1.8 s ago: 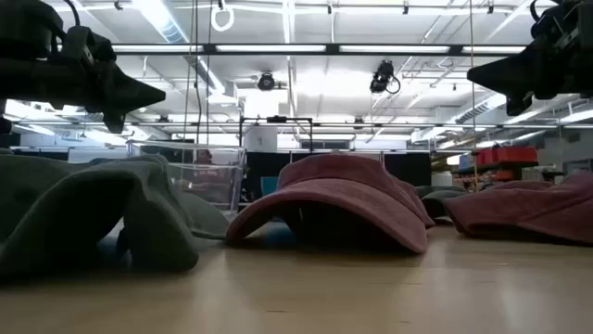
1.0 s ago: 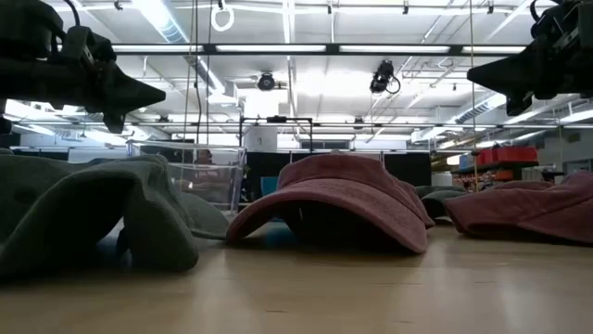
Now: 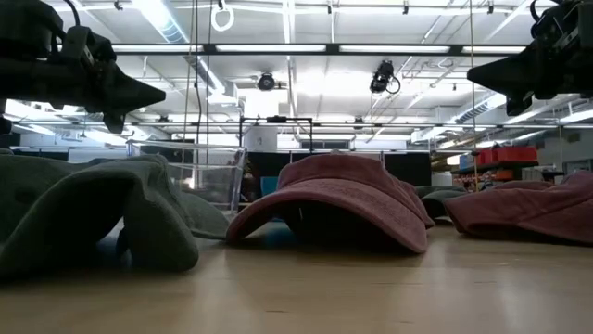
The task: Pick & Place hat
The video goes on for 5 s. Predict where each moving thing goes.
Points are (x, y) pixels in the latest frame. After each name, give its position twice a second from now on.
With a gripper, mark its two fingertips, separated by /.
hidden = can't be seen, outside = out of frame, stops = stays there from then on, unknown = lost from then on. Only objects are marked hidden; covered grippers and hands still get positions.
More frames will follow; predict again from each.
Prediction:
robot's left gripper: (164, 97)/(164, 97) (164, 97)/(164, 97) (166, 97)/(166, 97) (166, 80)/(166, 80) (187, 55)/(187, 46) (207, 67)/(211, 61) (206, 70)/(211, 62) (209, 51)/(213, 42) (231, 64)/(237, 57) (237, 73)/(244, 68) (236, 75)/(243, 71)
robot's right gripper: (468, 74)/(467, 76) (468, 74)/(467, 76) (468, 74)/(467, 76) (468, 75)/(467, 76) (469, 73)/(468, 74) (463, 73)/(463, 74) (461, 85)/(461, 86) (454, 63)/(457, 69) (432, 136)/(440, 139) (419, 179)/(428, 178) (434, 206)/(435, 205)

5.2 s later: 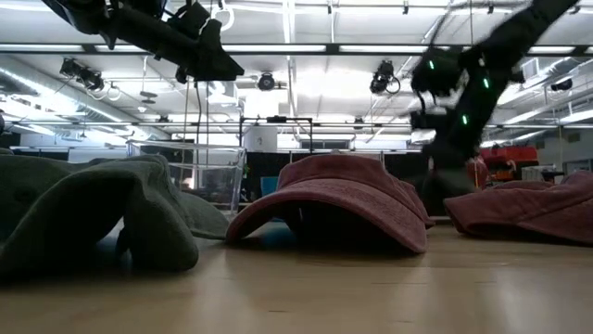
green cap: (439, 190) (373, 121) (316, 157) (309, 153) (338, 169) (328, 169) (293, 158) (283, 166) (284, 169) (290, 180) hidden
blue bin: (321, 199) (321, 199) (321, 199) (321, 199) (321, 199) (321, 199) (321, 199) (321, 199) (321, 199) (323, 199) (339, 199)
robot's left gripper: (236, 77)/(243, 72) (235, 79)/(242, 74) (235, 80)/(242, 75) (234, 83)/(241, 79) (233, 87)/(240, 83) (232, 88)/(239, 84) (232, 88)/(239, 84) (229, 97)/(235, 93) stops
robot's right gripper: (431, 185)/(432, 185) (346, 94)/(346, 94) (304, 153)/(304, 153) (295, 127)/(295, 127) (325, 164)/(325, 164) (311, 154)/(311, 154) (303, 145)/(301, 139) (313, 154)/(310, 145) (265, 142)/(264, 135) (273, 166)/(273, 166) (323, 168)/(322, 168)

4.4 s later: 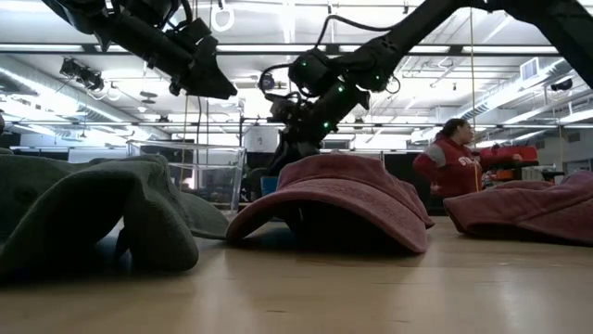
green cap: hidden hidden hidden hidden hidden hidden hidden hidden hidden (419, 67) (387, 110)
blue bin: (321, 199) (337, 199) (354, 199) (367, 199) stops
robot's left gripper: (229, 96)/(236, 93) (228, 98)/(235, 94) (228, 98)/(235, 94) (228, 98)/(235, 94) (240, 85)/(245, 77) (243, 77)/(247, 66) (244, 73)/(247, 62) stops
robot's right gripper: (271, 170)/(270, 168) (318, 162)/(318, 161) (326, 199)/(323, 197) (338, 149)/(333, 143) (412, 55)/(407, 62) (553, 97)/(554, 110) outside outside outside (487, 35)/(487, 35) (375, 88)/(375, 87)

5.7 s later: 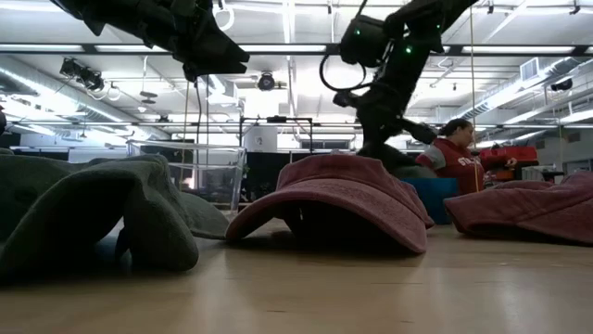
green cap: (95, 214) (95, 214) (95, 214) (95, 214) (95, 214) (104, 193) (158, 133) (232, 92) (268, 96) (313, 102) (354, 112)
robot's left gripper: (246, 69)/(248, 59) (246, 70)/(248, 59) (242, 45)/(244, 30) (178, 63)/(173, 44) (145, 132)/(127, 119) (134, 198)/(118, 199) (195, 75)/(194, 74) (256, 79)/(256, 79) (265, 76)/(265, 76) (257, 86)/(258, 88) (250, 90)/(252, 92)
robot's right gripper: (367, 159)/(366, 159) (364, 176)/(358, 172) (367, 173)/(355, 161) (350, 118)/(346, 108) (337, 95)/(331, 100) (321, 83)/(319, 91) (299, 38)/(298, 47) (274, 53)/(277, 57) (277, 85)/(281, 84) (298, 99)/(299, 99) (375, 112)/(375, 112)

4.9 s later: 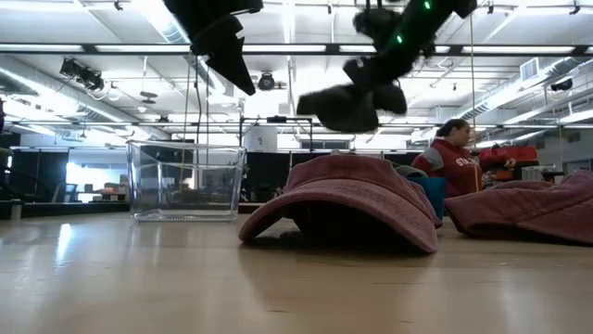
green cap: (350, 106) (367, 137) (385, 168) (388, 166) (389, 166) (397, 169) (400, 172) stops
red cap: (344, 204) (344, 204) (344, 204) (344, 204) (344, 204) (344, 204) (344, 204) (344, 205) (345, 206) (345, 208) (290, 159)
blue bin: (382, 200) (379, 200) (375, 199) (375, 199) (375, 199) (395, 200) stops
robot's left gripper: (250, 90)/(252, 92) (249, 90)/(252, 92) (251, 89)/(254, 91) (251, 89)/(254, 91) (251, 89)/(254, 91) (251, 89)/(254, 91) (254, 87)/(257, 89) (256, 90)/(257, 87) (304, 83)/(304, 72) (330, 176)/(330, 176) (304, 145)/(304, 145)
robot's right gripper: (368, 91)/(369, 90) (399, 157)/(400, 157) (377, 166)/(377, 165) (376, 163)/(380, 156) (361, 135)/(366, 133) (403, 202)/(403, 201) (383, 189)/(383, 189) (390, 194)/(392, 193) (380, 160)/(386, 159) stops

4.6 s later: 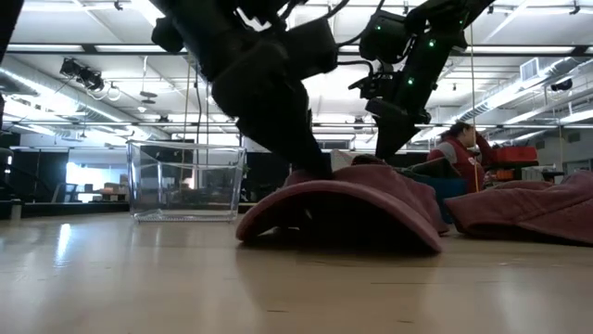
red cap: (346, 208) (276, 147) (207, 86) (193, 134) (184, 143) (182, 136) (191, 149) (189, 169) (189, 175) stops
robot's left gripper: (330, 181)/(330, 181) (295, 99)/(295, 98) (214, 34)/(214, 34) (197, 128)/(197, 128) (202, 113)/(202, 113) (185, 116)/(185, 116) (195, 122)/(195, 122) (196, 155)/(195, 157) (197, 116)/(191, 124) (204, 79)/(203, 83) (211, 77)/(212, 78)
robot's right gripper: (377, 159)/(384, 158) (380, 160)/(387, 159) (375, 158)/(382, 157) (367, 153)/(375, 153) (365, 152)/(373, 152) (343, 136)/(351, 137) (293, 111)/(293, 111) (291, 119)/(291, 119) (322, 84)/(323, 87) (484, 87)/(464, 101) outside/(567, 170)

